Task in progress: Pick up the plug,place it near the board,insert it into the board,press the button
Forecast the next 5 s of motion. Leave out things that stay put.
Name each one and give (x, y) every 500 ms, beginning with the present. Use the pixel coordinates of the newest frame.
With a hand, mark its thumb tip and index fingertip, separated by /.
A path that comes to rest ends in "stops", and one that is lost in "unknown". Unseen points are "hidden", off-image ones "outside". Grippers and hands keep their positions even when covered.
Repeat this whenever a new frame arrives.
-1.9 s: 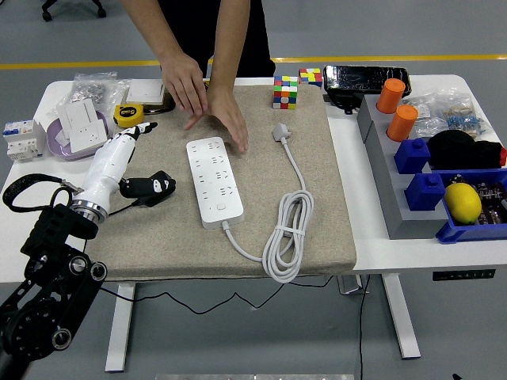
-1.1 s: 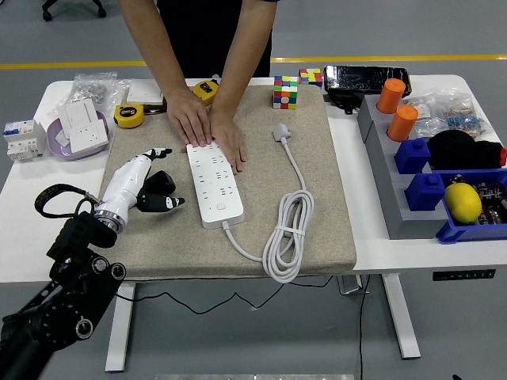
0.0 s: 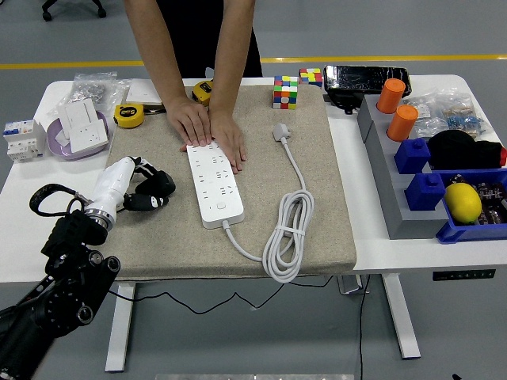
black power adapter plug: (156, 187) (154, 186) (163, 181) (181, 167) (187, 172) (188, 175) stops
left robot hand: (167, 200)/(158, 174) (165, 199)/(154, 175) (173, 195)/(162, 170) (191, 181)/(182, 154) (195, 186)/(188, 158) (196, 188)/(189, 161) (196, 189)/(190, 161) stops

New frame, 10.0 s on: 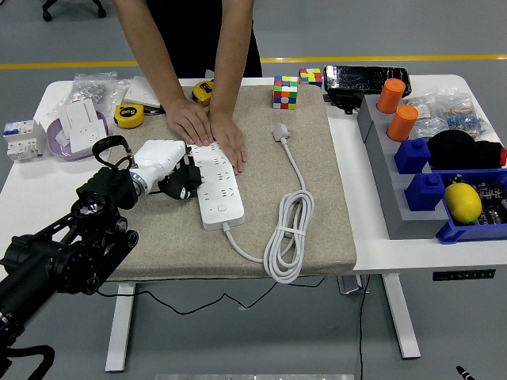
left robot hand: (191, 195)/(193, 166) (191, 195)/(193, 167) (189, 195)/(193, 163) (189, 194)/(193, 160) (185, 199)/(193, 158) (209, 158)/(191, 120) (181, 148)/(171, 137) (190, 169)/(179, 164) (201, 175)/(189, 165) (215, 173)/(197, 161) (229, 176)/(210, 160)

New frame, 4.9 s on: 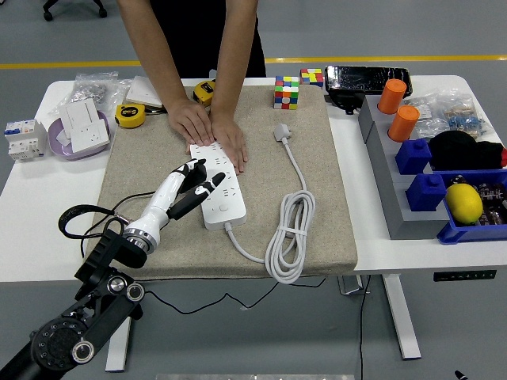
left robot hand: (223, 174)/(205, 161) (250, 182)/(228, 159) (246, 176)/(221, 147) (236, 181)/(207, 149) (229, 195)/(196, 165) (234, 197)/(201, 165) (234, 197)/(202, 165) (243, 174)/(213, 139) (240, 193)/(225, 161) (232, 219)/(234, 193) (224, 219)/(233, 208)

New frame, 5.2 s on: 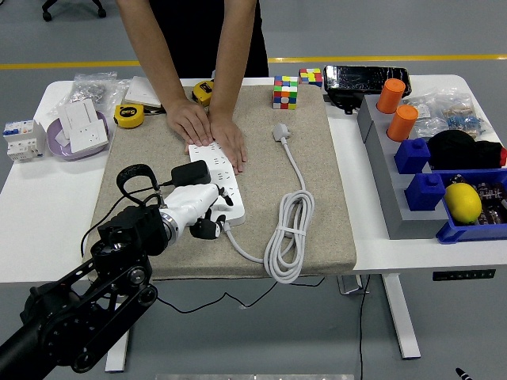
left robot hand: (223, 216)/(232, 205) (216, 217)/(224, 205) (217, 222)/(225, 209) (215, 197)/(223, 185) (227, 161)/(212, 123) (220, 155)/(191, 105) (226, 193)/(210, 136) (212, 204)/(221, 183) (208, 208)/(218, 185) (208, 217)/(218, 193) (210, 226)/(221, 204)

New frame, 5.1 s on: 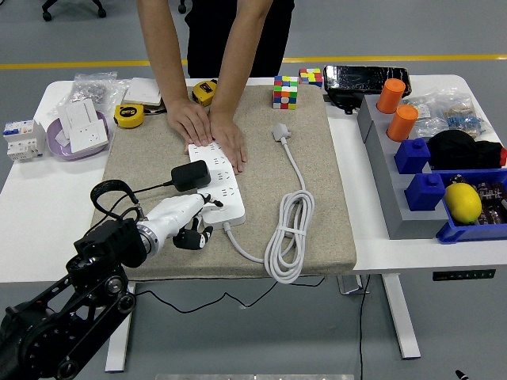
left robot hand: (211, 228)/(222, 206) (216, 229)/(227, 207) (215, 228)/(226, 207) (212, 230)/(224, 208) (213, 214)/(224, 193) (222, 179)/(214, 144) (230, 151)/(200, 95) (218, 168)/(197, 116) (210, 188)/(200, 142) (206, 193)/(197, 160) (204, 188)/(198, 161)

